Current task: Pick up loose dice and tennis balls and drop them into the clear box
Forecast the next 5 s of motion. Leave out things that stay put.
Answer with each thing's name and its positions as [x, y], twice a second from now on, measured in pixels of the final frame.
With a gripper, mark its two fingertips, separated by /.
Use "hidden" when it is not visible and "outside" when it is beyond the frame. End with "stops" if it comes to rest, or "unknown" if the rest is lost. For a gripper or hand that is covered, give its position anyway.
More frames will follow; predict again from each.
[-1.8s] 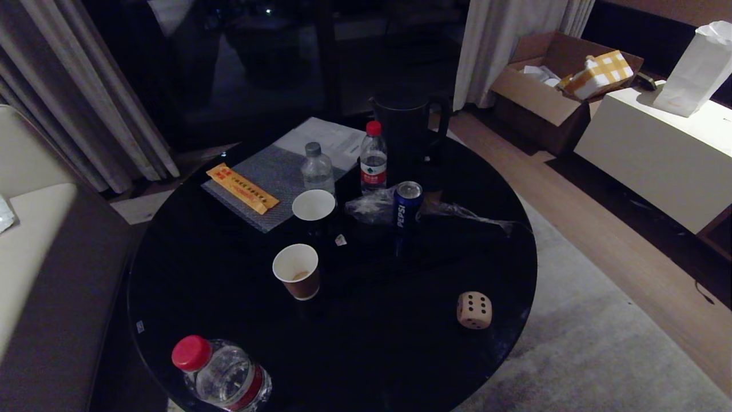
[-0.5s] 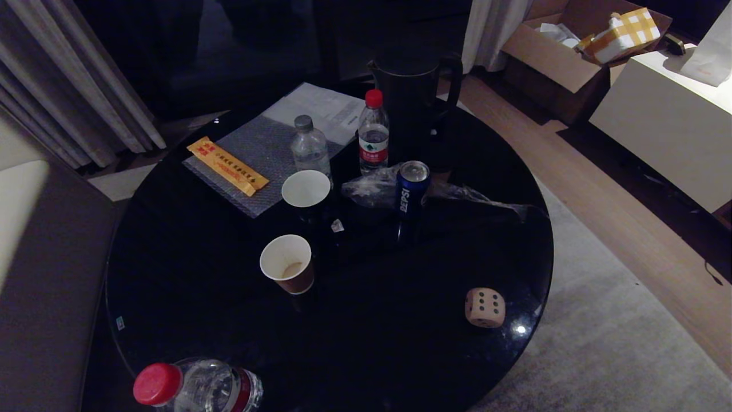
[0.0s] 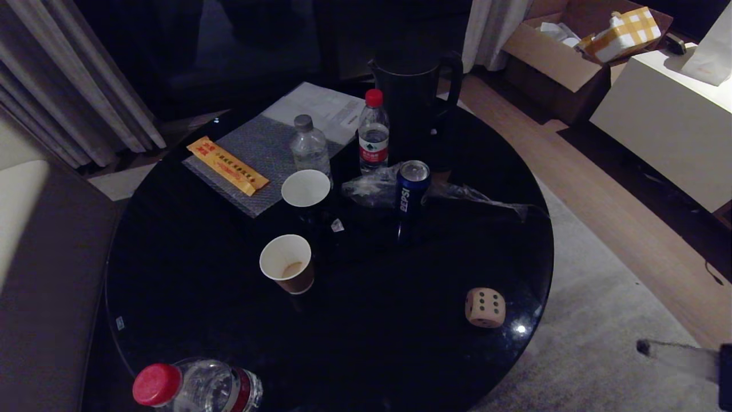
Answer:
wooden die with black dots: [485, 308] [485, 308] [485, 308] [485, 308] [485, 308] [489, 309] [508, 314] [504, 311] [506, 310] [505, 307] [511, 304]
robot's right gripper: [639, 340]/[640, 340] [544, 317]/[556, 316] [499, 310]/[532, 303] [472, 311]/[514, 299] [461, 304]/[508, 291] [470, 296]/[497, 289] [488, 297]/[513, 290] [483, 298]/[522, 287] [483, 306]/[529, 287] [490, 315]/[536, 289] [494, 307]/[518, 294]

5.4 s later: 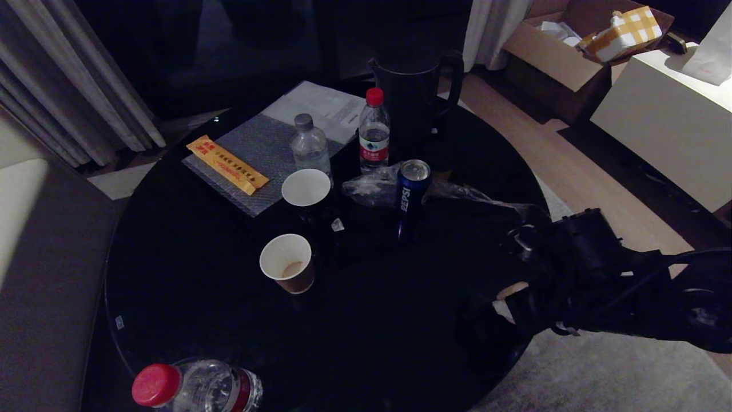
wooden die with black dots: [517, 302] [620, 337] [708, 377] hidden hidden hidden hidden hidden hidden hidden hidden
robot's right gripper: [503, 302]/[527, 290] [588, 309]/[622, 300] [695, 385]/outside outside outside stops

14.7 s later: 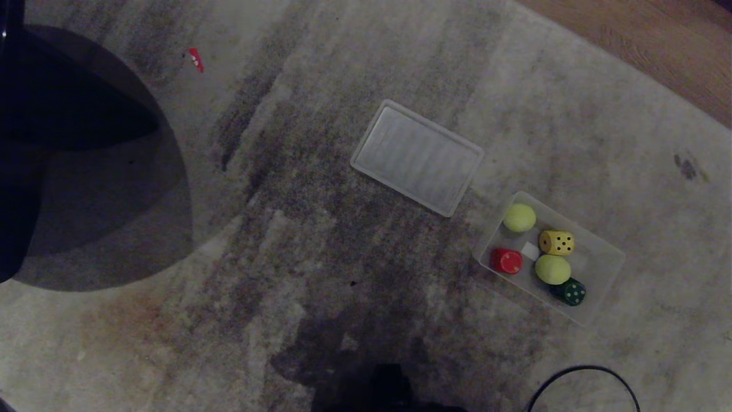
wooden die with black dots: hidden hidden hidden [650, 282] [582, 259] [548, 242] [541, 233] stops
robot's right gripper: outside outside outside [619, 263]/[648, 273] [549, 244]/[571, 255] [539, 245]/[572, 260] [571, 275]/[609, 293] [671, 351]/[672, 351] outside outside outside

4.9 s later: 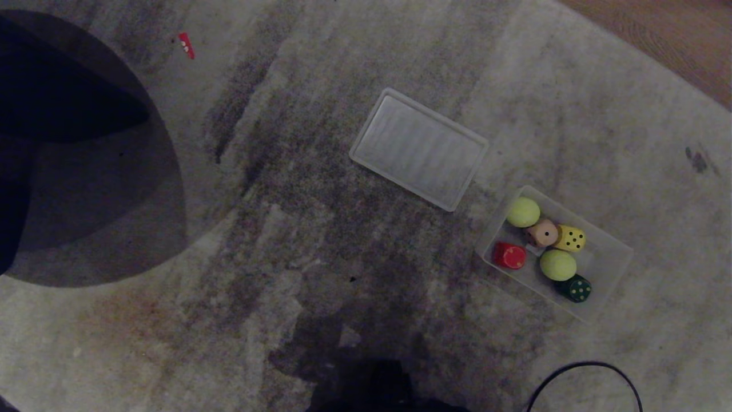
wooden die with black dots: [541, 233] [547, 236] [606, 276] [629, 302] [643, 317] [644, 316] [650, 313] [654, 311] [653, 328] [652, 335] [652, 335]

